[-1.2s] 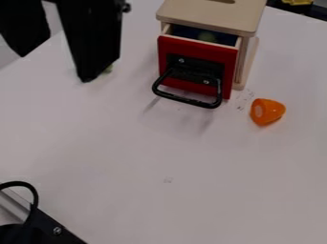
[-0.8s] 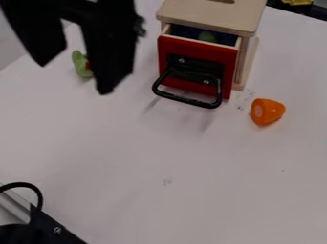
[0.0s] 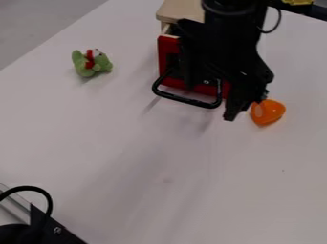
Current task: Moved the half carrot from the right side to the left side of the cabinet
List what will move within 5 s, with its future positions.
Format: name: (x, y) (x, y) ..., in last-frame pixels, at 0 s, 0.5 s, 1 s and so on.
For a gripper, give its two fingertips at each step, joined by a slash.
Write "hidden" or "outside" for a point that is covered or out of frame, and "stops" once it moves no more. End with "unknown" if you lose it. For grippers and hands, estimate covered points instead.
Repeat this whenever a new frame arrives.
orange half carrot: (267, 112) (267, 111) (266, 111) (265, 111) (265, 110) (248, 78) (219, 25) (73, 47) (3, 81) hidden (9, 118)
black robot gripper: (190, 88)/(228, 119) (232, 93)/(264, 120) (240, 96)/(267, 122) (247, 100)/(270, 123) (252, 101)/(272, 123) (235, 71)/(259, 93) (205, 21)/(235, 44) (65, 40)/(90, 61) (0, 81)/(10, 99) (0, 99)/(7, 115) (0, 111)/(24, 125)

